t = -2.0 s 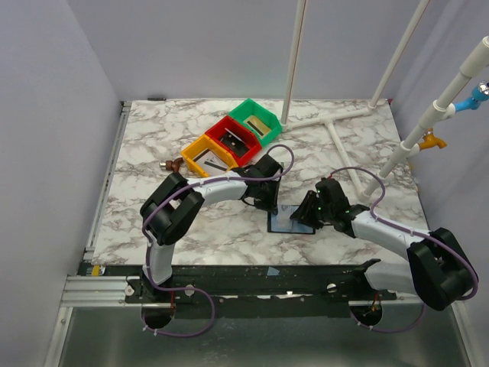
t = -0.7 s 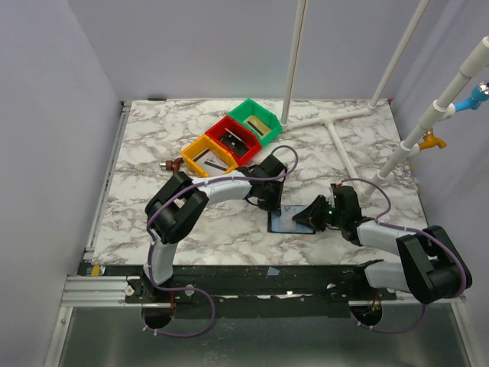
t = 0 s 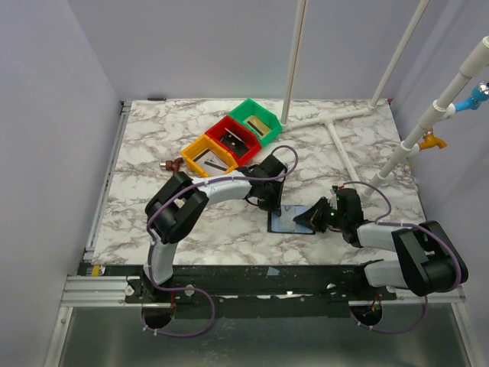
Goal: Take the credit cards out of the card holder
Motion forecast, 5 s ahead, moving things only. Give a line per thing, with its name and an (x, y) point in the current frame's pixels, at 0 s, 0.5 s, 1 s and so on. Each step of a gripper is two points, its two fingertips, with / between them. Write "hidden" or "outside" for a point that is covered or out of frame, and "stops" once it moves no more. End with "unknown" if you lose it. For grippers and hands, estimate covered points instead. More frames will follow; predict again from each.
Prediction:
silver credit card: (288, 219) (289, 219) (289, 219) (290, 219) (292, 218) (294, 218) (297, 218) (300, 218) (301, 216) (300, 210) (294, 198)
robot's left gripper: (280, 215)/(280, 215) (279, 214)/(279, 214) (278, 213)/(278, 213) (278, 213)/(278, 213) (278, 213)/(278, 213) (277, 212)/(277, 212) (275, 211)/(275, 211) (275, 211)/(275, 211) (271, 210)/(271, 210) (266, 206)/(279, 205) (271, 200)/(285, 196)
robot's right gripper: (294, 219)/(294, 219) (295, 219)/(295, 219) (296, 219)/(296, 219) (298, 219)/(298, 219) (301, 219)/(301, 219) (303, 219)/(303, 219) (305, 220)/(305, 220) (308, 220)/(308, 220) (308, 216)/(308, 216) (306, 210)/(306, 210) (302, 199)/(302, 199)

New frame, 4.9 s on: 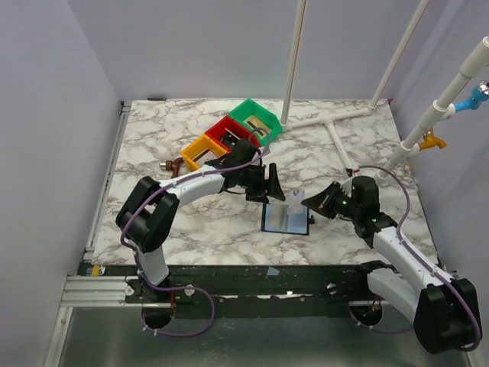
silver credit card: (296, 201) (290, 192) (286, 186) (280, 183) (269, 180) (229, 164) (215, 161) (214, 163) stops
robot's left gripper: (269, 202)/(285, 199) (279, 196)/(289, 189) (286, 191)/(287, 190) (287, 190)/(287, 190) (270, 183)/(270, 183) (226, 164)/(226, 164) (212, 153)/(212, 153) (212, 156)/(212, 156) (208, 158)/(216, 150) (202, 153)/(218, 136) (204, 151)/(222, 136)
robot's right gripper: (303, 202)/(303, 202) (296, 192)/(296, 192) (294, 189)/(294, 189) (291, 182)/(297, 194) (292, 183)/(301, 196) (292, 186)/(303, 199) stops

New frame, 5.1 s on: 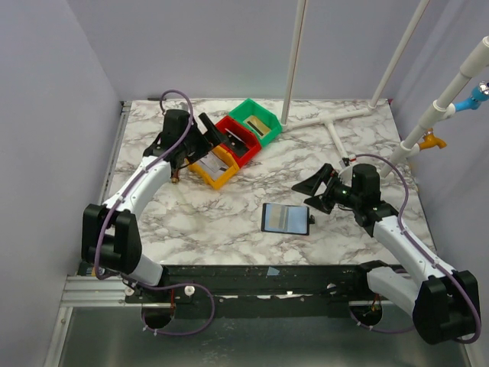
robot's left gripper: (208, 152)/(226, 138) (232, 172)/(253, 165) (248, 199)/(269, 196) (267, 209)/(269, 209) (272, 212)/(272, 212) (273, 216)/(273, 216) (278, 216)/(278, 216) (281, 216)/(281, 216) (282, 217)/(282, 217) (283, 216)/(283, 216) (276, 208)/(276, 208)
robot's right gripper: (294, 187)/(305, 200) (295, 189)/(308, 201) (293, 193)/(306, 205) (289, 197)/(304, 208) (287, 199)/(303, 210) (287, 202)/(302, 211) (288, 206)/(299, 213) (287, 214)/(294, 218) (288, 219)/(292, 221) stops

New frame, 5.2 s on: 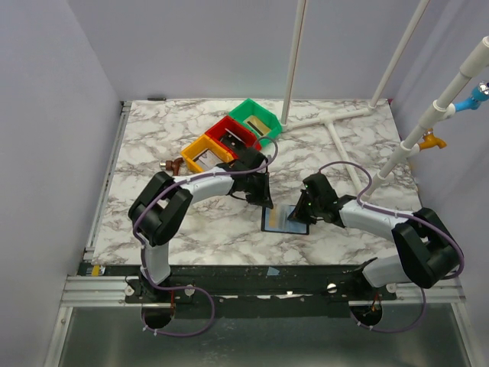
robot's left gripper: (273, 207)/(273, 207) (273, 211)/(273, 211) (277, 210)/(277, 210) (281, 215)/(281, 215) (292, 216)/(292, 216) (296, 219)/(296, 219) (285, 209)/(285, 209) (270, 211)/(270, 211) (268, 212)/(271, 212) (271, 213)/(272, 213) (274, 213)/(274, 213)
robot's right gripper: (290, 218)/(290, 218) (290, 218)/(290, 218) (289, 218)/(289, 218) (290, 210)/(295, 212) (302, 201)/(306, 203) (304, 203)/(309, 205) (295, 205)/(299, 207) (287, 208)/(291, 210) (286, 210)/(290, 212) stops

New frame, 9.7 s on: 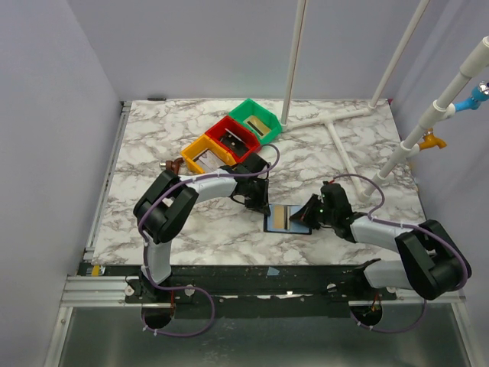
gold credit card with black stripe: (281, 217) (281, 217) (281, 217) (281, 217) (282, 218) (283, 219) (284, 219) (284, 219) (285, 219) (287, 219) (291, 219)
robot's left gripper: (269, 213)/(269, 213) (269, 213)/(269, 213) (269, 213)/(269, 213) (269, 213)/(269, 213) (268, 213)/(268, 213) (268, 212)/(268, 212) (269, 211)/(269, 211) (280, 207)/(280, 207) (278, 212)/(278, 212) stops

